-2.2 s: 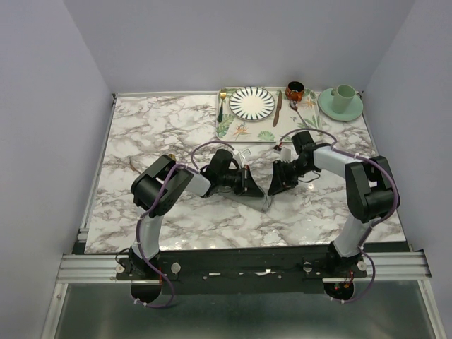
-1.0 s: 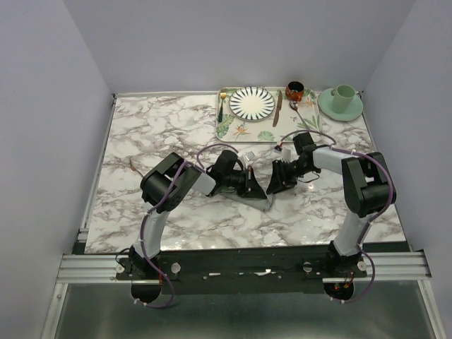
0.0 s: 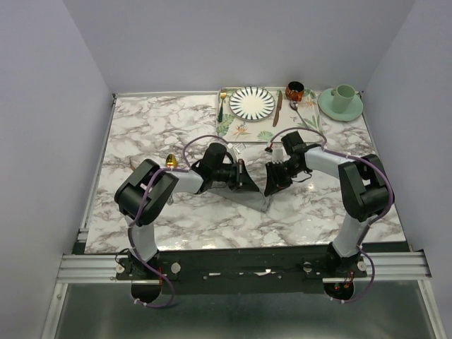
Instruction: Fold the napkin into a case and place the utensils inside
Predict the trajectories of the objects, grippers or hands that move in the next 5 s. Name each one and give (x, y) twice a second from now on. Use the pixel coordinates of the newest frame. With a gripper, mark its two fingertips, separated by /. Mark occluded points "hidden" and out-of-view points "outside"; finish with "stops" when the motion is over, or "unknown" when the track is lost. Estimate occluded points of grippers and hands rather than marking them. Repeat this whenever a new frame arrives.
robot's left gripper: (259, 189)/(259, 189) (259, 197)/(259, 197) (261, 196)/(261, 196) (241, 175)/(241, 175) (237, 191)/(237, 191) stops
robot's right gripper: (266, 195)/(269, 194) (263, 196)/(269, 194) (264, 196)/(269, 195) (265, 197)/(269, 195) (264, 199)/(269, 195) (262, 185)/(266, 182) (267, 198)/(271, 196) (267, 201)/(270, 199) (263, 201)/(263, 201) (262, 202)/(265, 200) (250, 184)/(258, 177)

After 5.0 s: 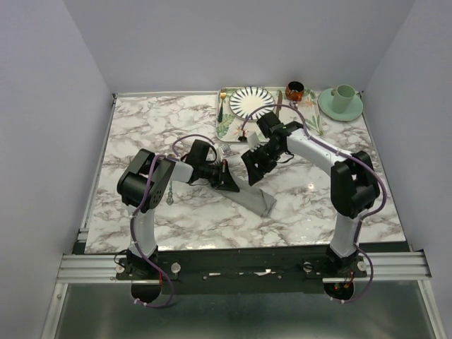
grey cloth napkin: (246, 195) (246, 195) (246, 195) (247, 196) (251, 190) (261, 172) (260, 166) (252, 178) (246, 189) (245, 189) (242, 190)
robot's left gripper: (239, 190)/(239, 190) (239, 190)/(239, 190) (240, 190)/(240, 190) (240, 190)/(240, 190) (227, 169)/(231, 168) (204, 165)/(210, 164) (197, 165)/(203, 164) (195, 167)/(201, 166) (193, 170)/(199, 169) (215, 182)/(217, 182) (222, 184)/(223, 184)
robot's right gripper: (250, 184)/(258, 177) (246, 191)/(254, 185) (249, 194)/(254, 189) (253, 193)/(253, 193) (261, 189)/(261, 189) (271, 170)/(271, 170) (268, 163)/(268, 163) (259, 176)/(260, 174) (248, 214)/(254, 192) (267, 192)/(274, 179) (267, 210)/(271, 199)

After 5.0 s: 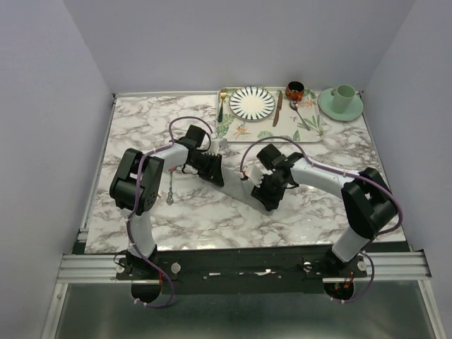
gold spoon with ornate handle: (170, 179) (170, 179) (170, 179) (170, 179) (170, 179) (170, 179) (171, 178) (174, 174) (189, 168) (225, 158) (230, 168)
robot's left gripper: (222, 184)/(223, 184) (210, 163)/(215, 165) (211, 175)/(216, 179) (220, 171)/(225, 176) (150, 124)/(167, 126) (131, 164)/(146, 158) (164, 172)/(173, 171) (171, 175)/(172, 175) (194, 147)/(194, 147) (228, 148)/(228, 148) (231, 161)/(231, 161)
robot's right gripper: (267, 210)/(271, 199) (253, 213)/(258, 199) (256, 215)/(262, 202) (244, 229)/(247, 215) (254, 184)/(264, 166) (258, 174)/(272, 165) (258, 176)/(272, 168) (258, 177)/(272, 169) (257, 179)/(271, 172) stops

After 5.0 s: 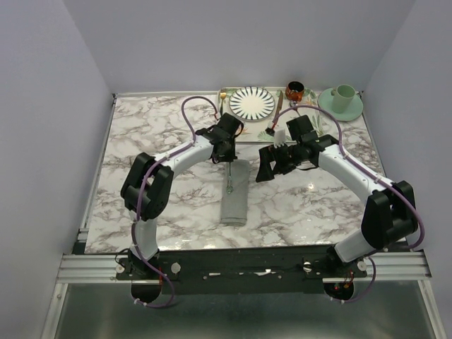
gold spoon with ornate handle: (230, 168) (230, 174) (230, 181) (231, 185) stops
copper fork: (144, 178) (144, 178) (144, 178) (144, 178) (144, 178) (144, 178) (146, 175) (181, 135) (229, 121) (239, 123) (246, 127)
robot's left gripper: (231, 161)/(231, 161) (230, 172)/(230, 172) (229, 179)/(229, 179) (230, 182)/(232, 182) (186, 145)/(194, 143) (129, 170)/(138, 167) (135, 174)/(141, 171) (164, 148)/(164, 148) (230, 111)/(230, 111) (246, 117)/(246, 117) (228, 103)/(236, 103)
robot's right gripper: (257, 180)/(272, 173) (258, 179)/(272, 173) (258, 179)/(273, 173) (258, 179)/(273, 173) (258, 179)/(273, 172) (258, 179)/(273, 172) (258, 179)/(273, 172) (254, 172)/(266, 162) (243, 146)/(245, 136) (241, 149)/(238, 141) (241, 140)/(241, 140)

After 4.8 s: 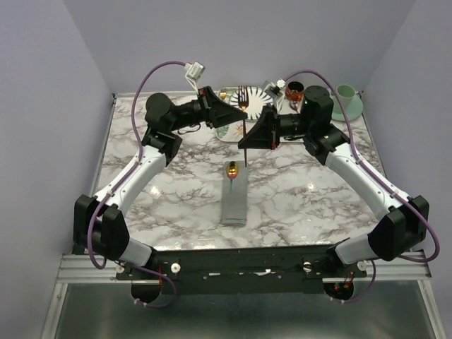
copper fork: (244, 124) (249, 130) (253, 136) (255, 139) (252, 142) (243, 149) (241, 152) (241, 155) (240, 157) (240, 162) (240, 168)
robot's left gripper: (246, 112)/(246, 112) (228, 116)/(237, 118) (244, 129)/(250, 131) (250, 131)/(257, 132) (257, 131)/(257, 131) (245, 142)/(245, 142) (242, 146)/(242, 146) (242, 150)/(242, 150) (242, 151)/(242, 151) (241, 159)/(241, 159) (241, 167)/(241, 167)
robot's right gripper: (238, 145)/(238, 145) (248, 145)/(248, 145) (250, 153)/(250, 153) (250, 156)/(250, 156) (249, 157)/(250, 156) (255, 156)/(269, 152) (258, 156)/(273, 154) stops

